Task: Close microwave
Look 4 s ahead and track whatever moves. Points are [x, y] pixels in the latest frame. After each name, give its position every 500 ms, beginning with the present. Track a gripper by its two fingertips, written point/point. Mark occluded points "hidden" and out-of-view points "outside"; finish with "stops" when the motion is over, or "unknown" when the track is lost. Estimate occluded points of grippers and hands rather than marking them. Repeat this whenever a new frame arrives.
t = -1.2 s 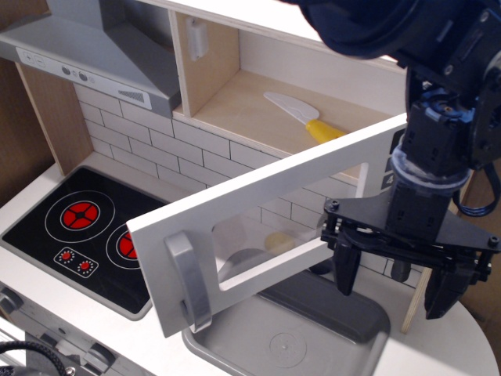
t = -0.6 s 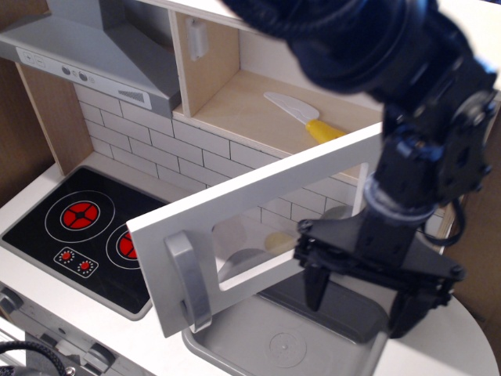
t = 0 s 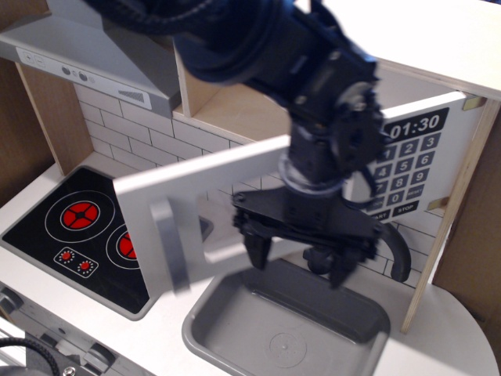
white microwave door: [295, 196] [293, 174] [297, 146] [303, 126] [305, 121] [310, 115] [314, 109] stops
black robot gripper: [259, 269]/[336, 288] [255, 252]/[324, 269] [248, 207]/[314, 218] [240, 173]/[302, 182] [236, 163]/[295, 172] [238, 150]/[296, 158] [241, 141]/[297, 147] [227, 160]/[286, 168] [195, 187]/[259, 198]

